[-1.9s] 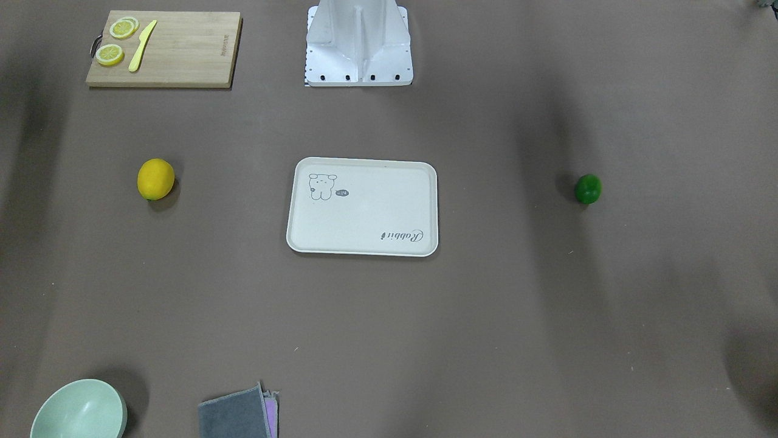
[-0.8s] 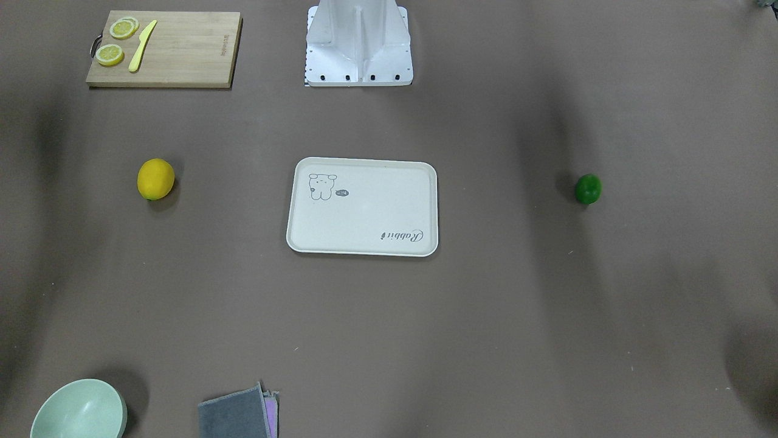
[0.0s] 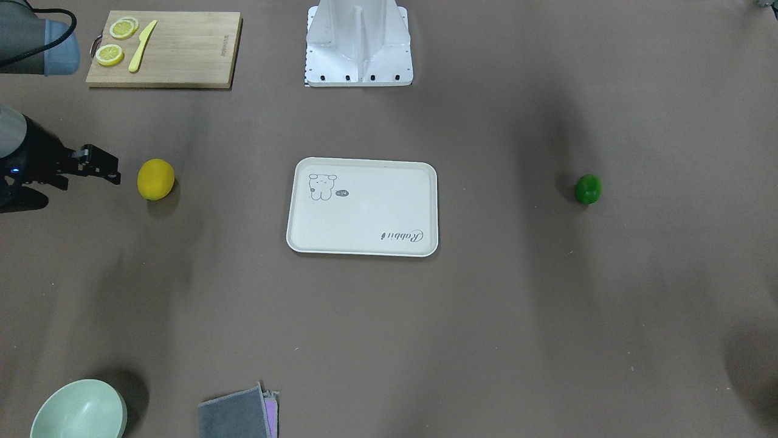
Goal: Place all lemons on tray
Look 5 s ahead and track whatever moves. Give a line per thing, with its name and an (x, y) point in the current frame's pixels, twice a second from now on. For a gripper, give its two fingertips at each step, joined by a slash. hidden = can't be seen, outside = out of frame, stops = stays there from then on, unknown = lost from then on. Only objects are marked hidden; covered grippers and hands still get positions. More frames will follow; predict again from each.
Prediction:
yellow lemon: (156, 179) (156, 179) (156, 179) (156, 179) (156, 179) (158, 179) (164, 179) (170, 180) (207, 180) (257, 179) (288, 186)
green lime: (588, 189) (588, 189) (588, 189) (588, 189) (588, 189) (588, 189) (588, 189) (588, 189) (587, 187) (586, 185) (565, 187)
robot's left gripper: outside outside/(742, 195) (709, 212)/(664, 212) (652, 210)/(609, 208) (630, 208)/(591, 205) (618, 205)/(580, 202) (608, 200)/(572, 198) (600, 194)/(564, 192) (597, 191)/(563, 189) (589, 187)/(569, 186) (584, 180)/(563, 179)
robot's right gripper: (120, 181)/(70, 187) (157, 172)/(111, 179) (166, 172)/(121, 179) (169, 179)/(125, 186) (175, 184)/(131, 191) (184, 180)/(146, 187) (180, 177)/(149, 182) (186, 177)/(155, 183) (232, 179)/(202, 189) (278, 170)/(251, 187) (314, 179)/(293, 203)

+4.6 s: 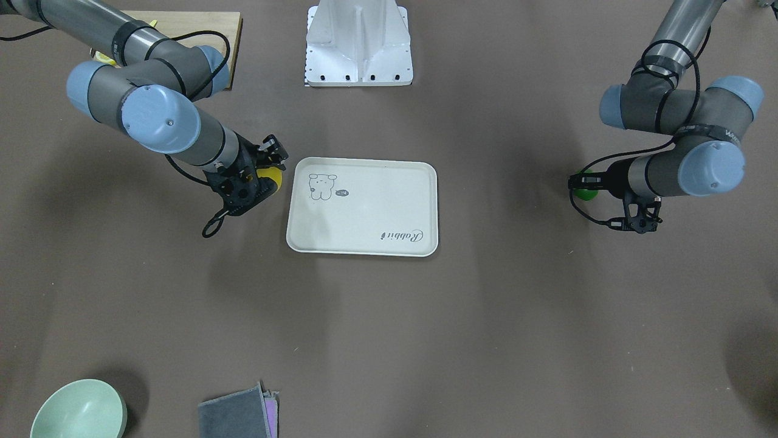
yellow lemon: (265, 179) (293, 188) (321, 197) (339, 197) (333, 175) (329, 166) stops
green lime: (586, 185) (561, 187) (536, 189) (500, 192) (437, 197) (406, 200) (395, 201) stops
robot's left gripper: (589, 186)/(569, 185) (579, 181)/(558, 179) (548, 192)/(525, 187) (506, 189)/(482, 183) (444, 200)/(421, 192) (407, 205)/(385, 197) (405, 202)/(382, 194) (423, 206)/(385, 191) (458, 217)/(416, 203) (600, 240)/(550, 226) (761, 222)/(702, 214)
robot's right gripper: (285, 170)/(258, 189) (316, 181)/(297, 205) (318, 186)/(298, 215) (310, 192)/(285, 228) (279, 209)/(248, 245) (225, 208)/(191, 240) (163, 165)/(128, 195) (107, 158)/(66, 183) (56, 154)/(11, 171) (0, 161)/outside outside

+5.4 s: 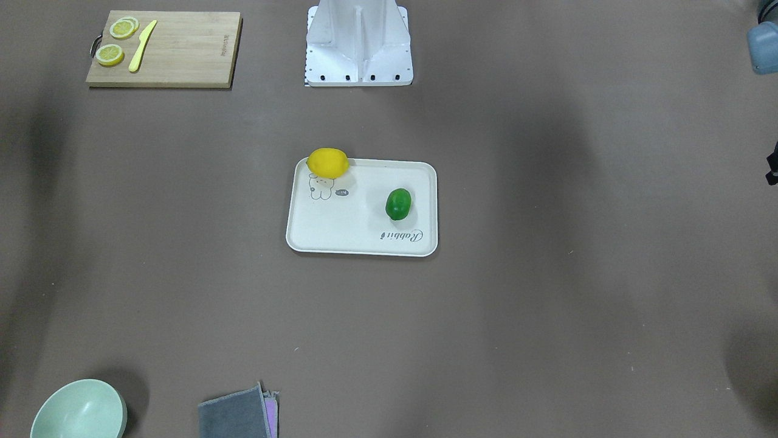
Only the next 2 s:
robot's left gripper: outside/(769, 183) outside outside stops

